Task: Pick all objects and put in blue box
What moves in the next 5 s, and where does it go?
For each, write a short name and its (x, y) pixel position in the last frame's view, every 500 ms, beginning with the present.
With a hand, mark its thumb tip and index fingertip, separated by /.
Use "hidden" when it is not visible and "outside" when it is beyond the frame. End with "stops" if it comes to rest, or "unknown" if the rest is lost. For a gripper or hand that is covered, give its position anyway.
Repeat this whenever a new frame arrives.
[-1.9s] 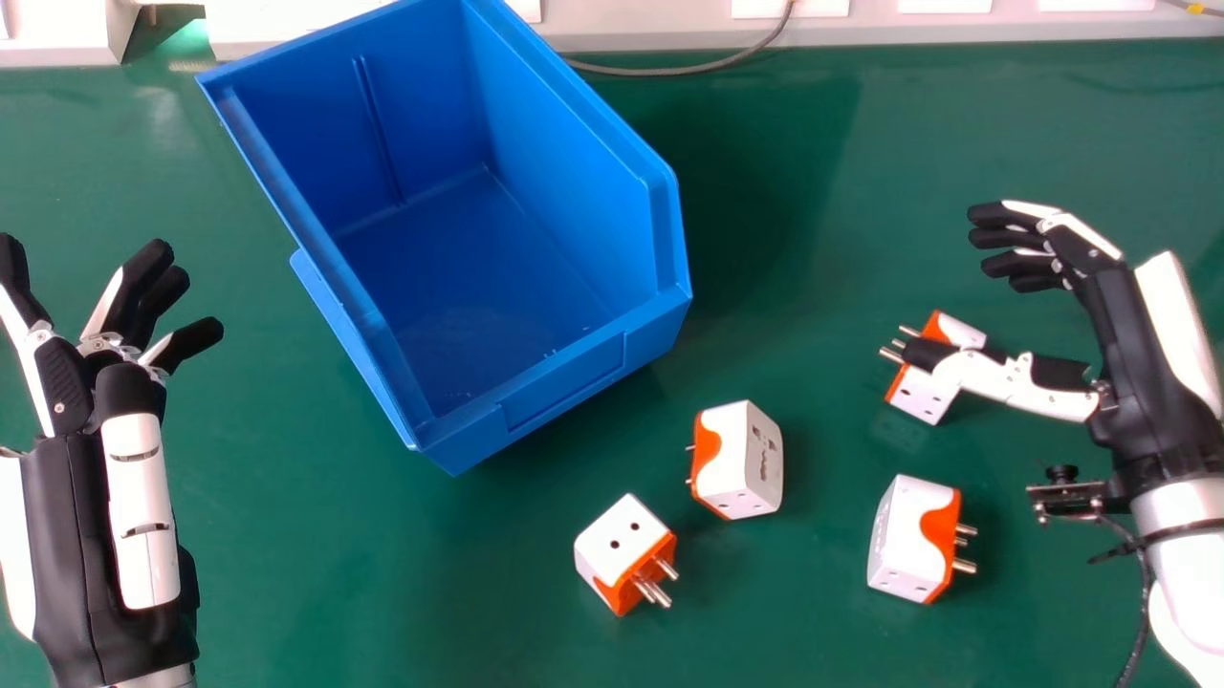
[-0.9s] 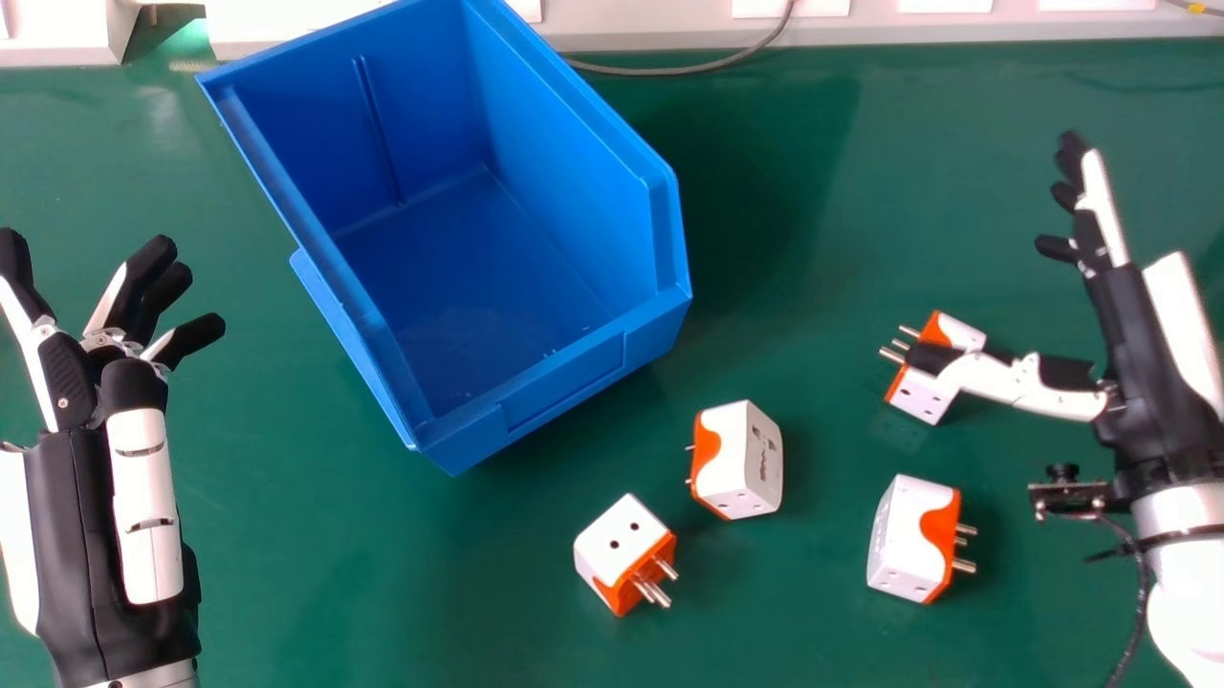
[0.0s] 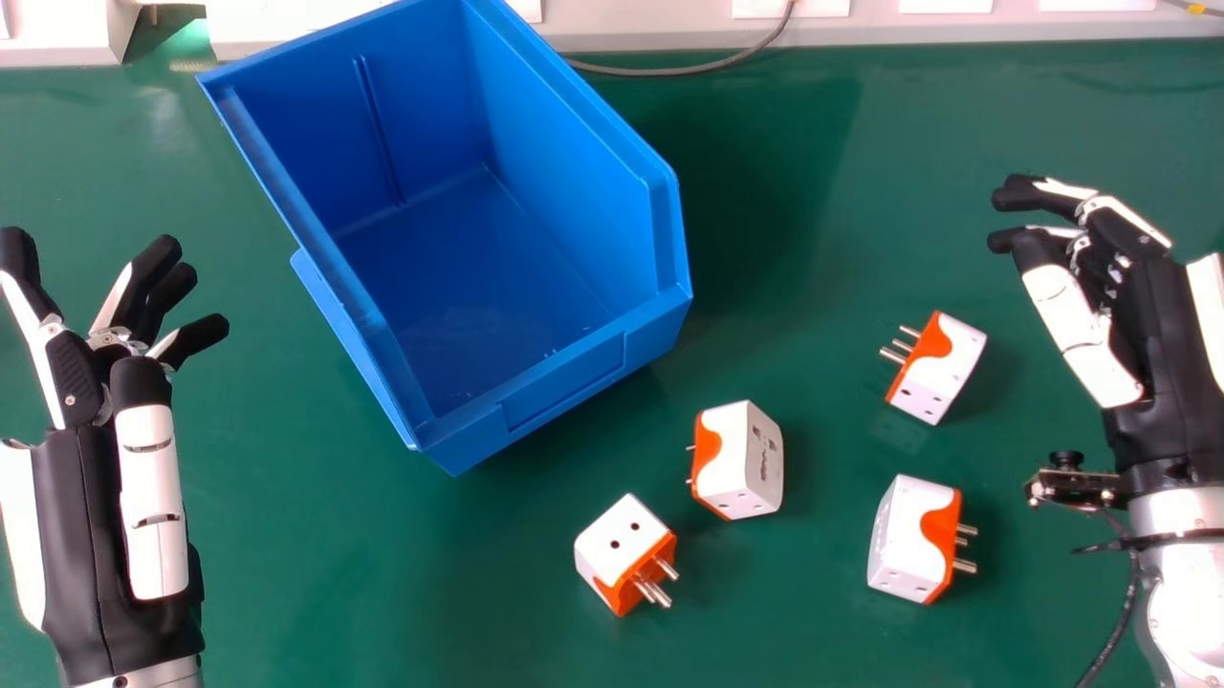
right robot hand: (1025, 243)/(1000, 199) (968, 290)/(992, 200) (910, 336)/(983, 201) (893, 388)/(971, 212) (891, 405)/(1008, 191) (903, 419)/(995, 192) (925, 438)/(985, 202) (940, 449)/(977, 214) (922, 440)/(962, 210) (917, 444)/(945, 237) (912, 448)/(928, 263)

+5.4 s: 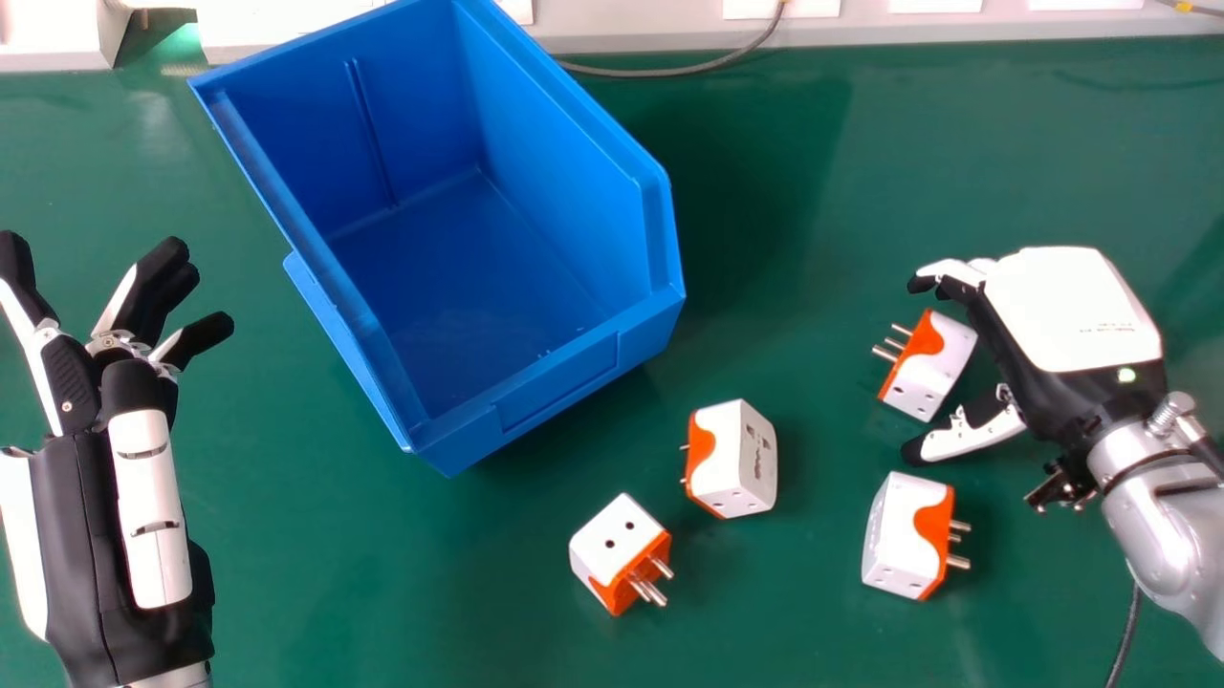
white and orange plug adapter: (933, 367) (933, 367) (933, 367) (932, 369) (929, 374) (921, 363) (906, 308) (868, 220) (784, 135) (650, 168) (480, 306)
left robot hand: (128, 371)/(10, 243) (128, 370)/(10, 241) (131, 368)/(12, 238) (134, 367)/(15, 237) (129, 367)/(13, 238) (127, 368)/(12, 240) (132, 369)/(15, 241) (144, 367)/(24, 239) (160, 360)/(43, 235) (169, 357)/(55, 236) (178, 359)/(65, 243)
right robot hand: (908, 451)/(914, 285) (903, 448)/(909, 281) (898, 445)/(904, 282) (892, 441)/(901, 294) (890, 440)/(901, 317) (881, 425)/(896, 315) (861, 370)/(889, 255) (820, 286)/(858, 160) (740, 209)/(773, 66) (640, 143)/(666, 13) (534, 96)/(551, 0)

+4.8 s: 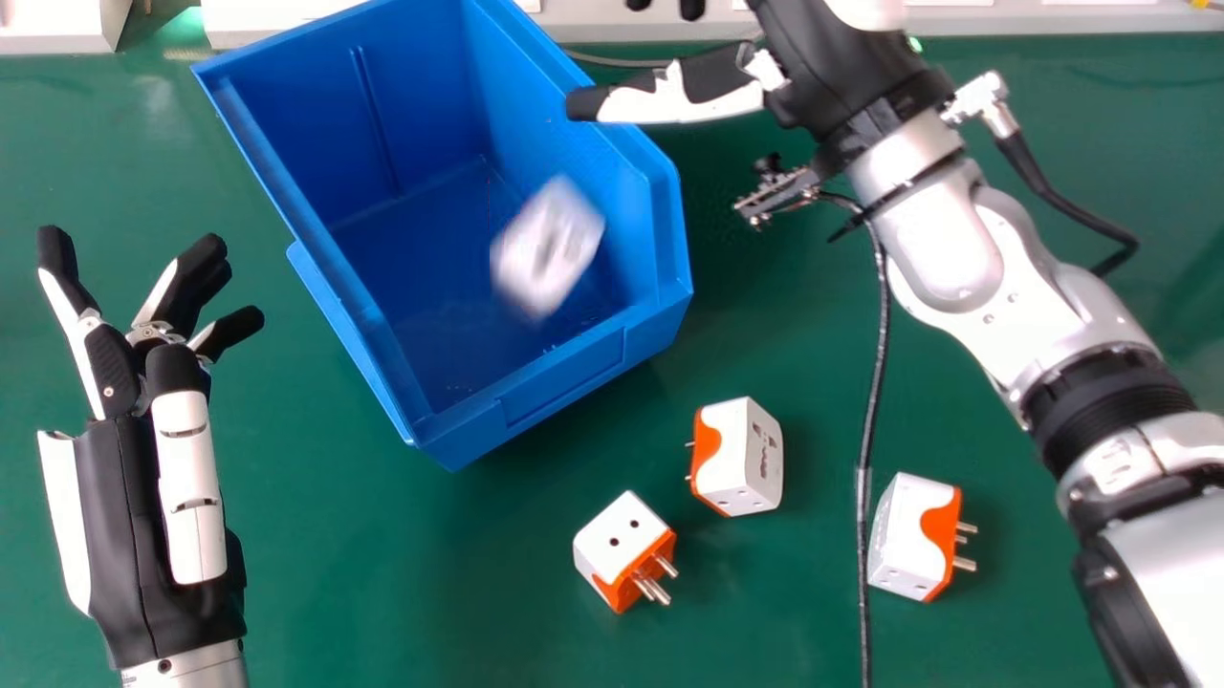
white and orange plug adapter: (547, 247) (462, 326) (449, 340) stops
right robot hand: (572, 105)/(597, 0) (496, 120)/(488, 0) (515, 154)/(486, 19) (651, 164)/(620, 22) (827, 161)/(798, 4) (900, 224)/(868, 47) (924, 283)/(892, 148) (922, 330)/(892, 201) (907, 375)/(885, 226) (892, 421)/(877, 251) (901, 456)/(892, 265)

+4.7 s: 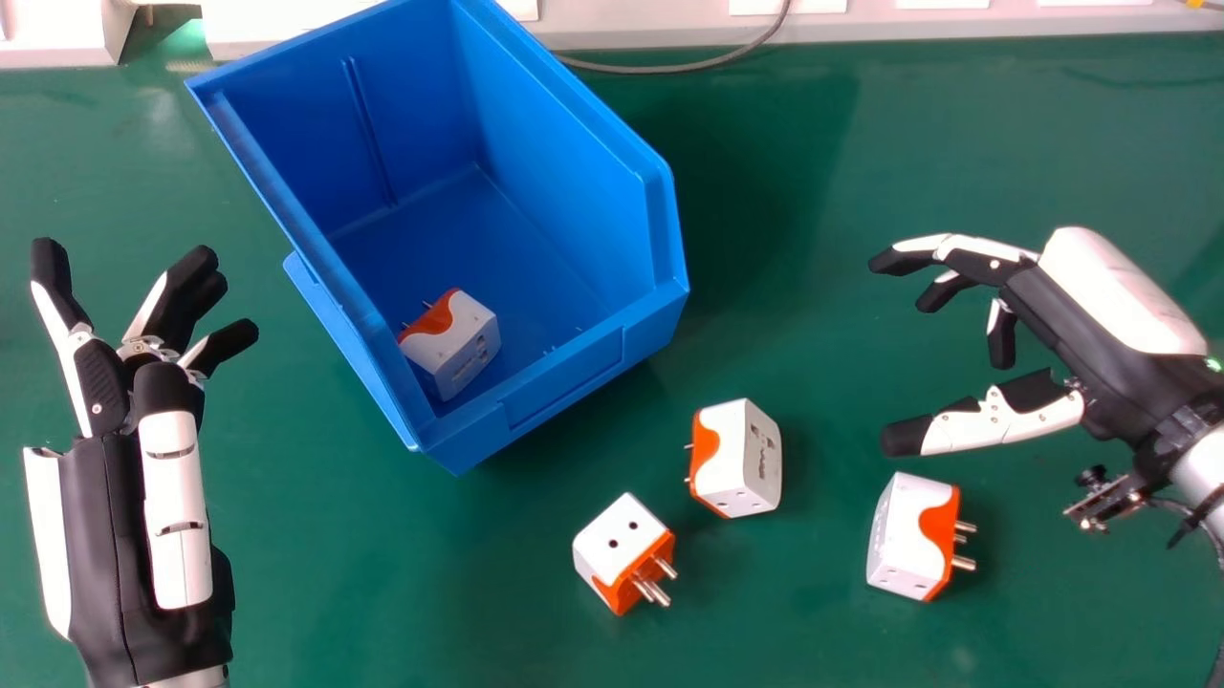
right robot hand: (889, 440)/(876, 264) (908, 466)/(903, 266) (901, 503)/(887, 264) (924, 541)/(896, 327) (952, 579)/(916, 386) (968, 601)/(926, 417) (943, 609)/(893, 417) (912, 614)/(859, 410) (930, 631)/(865, 425) (937, 647)/(875, 439) (922, 664)/(870, 458)

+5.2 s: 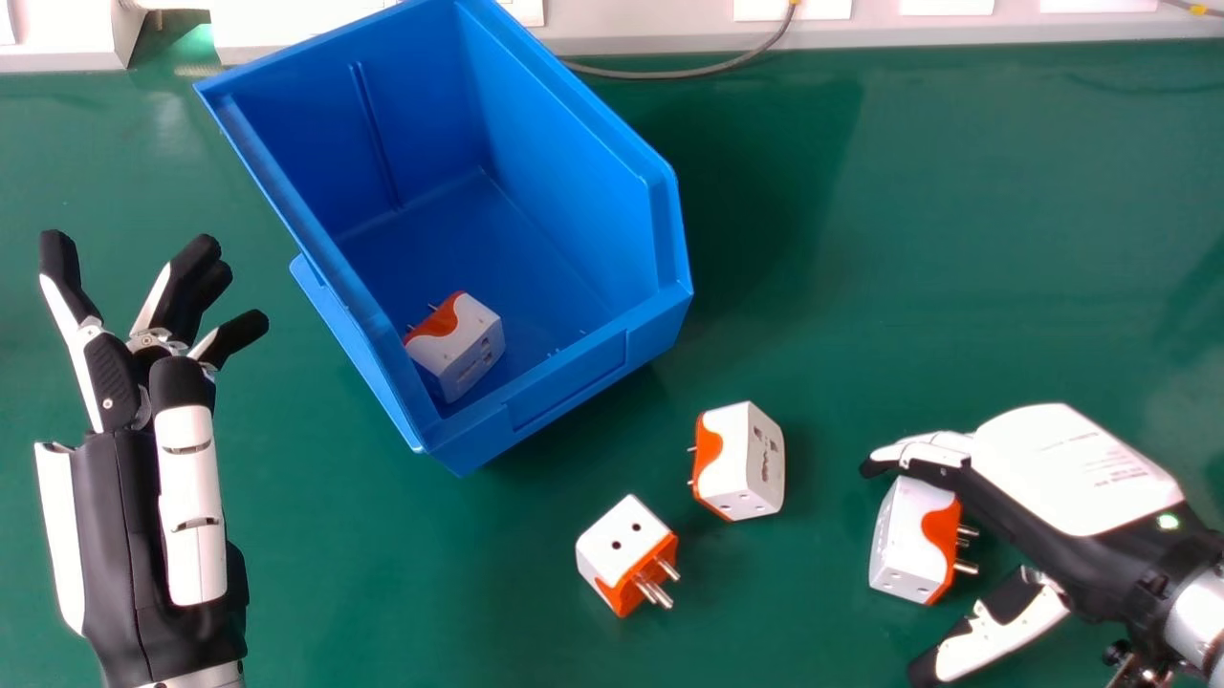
white and orange plug adapter: (916, 539) (916, 539) (916, 539) (916, 539) (922, 534) (918, 507) (898, 445) (878, 384) (796, 273) (719, 193) (600, 140)
left robot hand: (176, 369)/(55, 241) (174, 369)/(54, 241) (164, 369)/(45, 243) (153, 373)/(38, 247) (152, 374)/(35, 249) (151, 374)/(33, 250) (151, 372)/(33, 249) (151, 371)/(33, 248) (168, 365)/(52, 245) (184, 365)/(71, 248) (187, 367)/(80, 252)
right robot hand: (916, 673)/(866, 468) (916, 666)/(871, 464) (914, 648)/(869, 449) (897, 621)/(855, 413) (910, 610)/(869, 449) (909, 579)/(875, 443) (886, 518)/(868, 375) (863, 457)/(861, 308) (786, 354)/(780, 193) (708, 277)/(708, 105) (593, 220)/(578, 52)

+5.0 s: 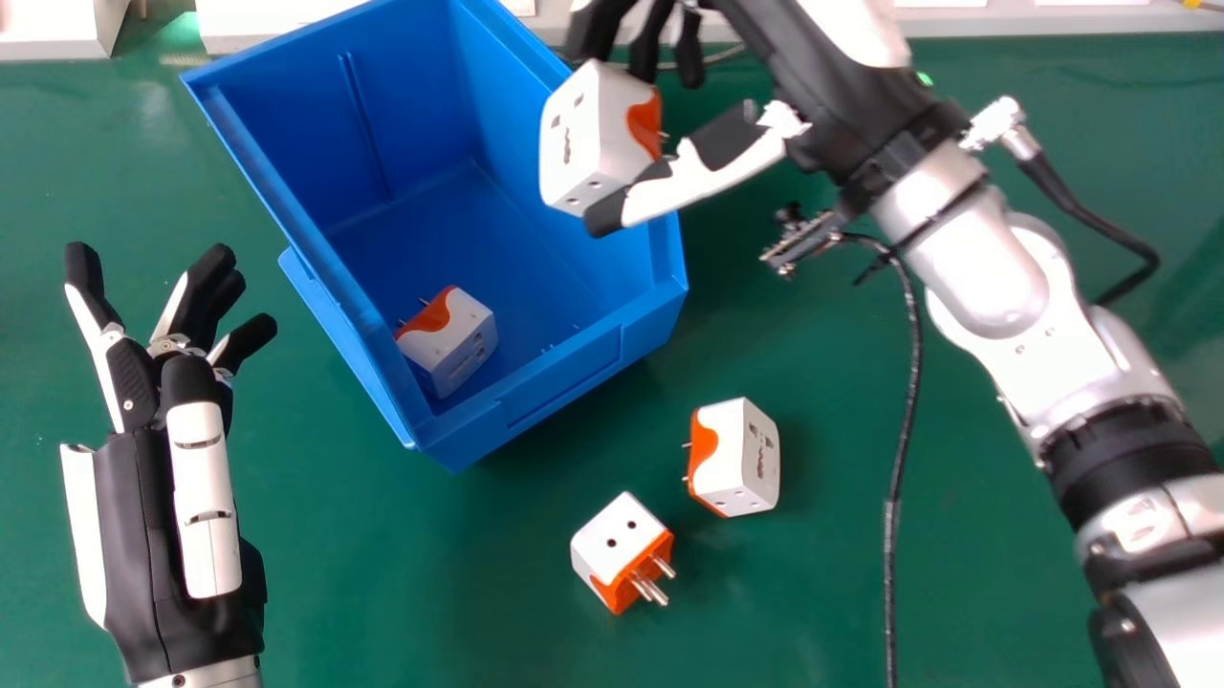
white and orange plug adapter: (449, 340) (449, 340) (449, 340) (449, 340) (449, 340) (448, 340) (438, 337) (428, 323) (419, 310) stops
white and orange plug adapter: (600, 140) (535, 145) (480, 165) (477, 235) (491, 275) (497, 304) (478, 305) (498, 309) (518, 313) stops
right robot hand: (593, 220)/(578, 52) (527, 218)/(505, 60) (472, 230)/(444, 84) (464, 293)/(433, 163) (478, 326)/(444, 206) (487, 350)/(447, 233) (468, 331)/(432, 184) (512, 268)/(481, 92) (557, 204)/(530, 0) (771, 327)/(681, 80) (834, 398)/(757, 193)

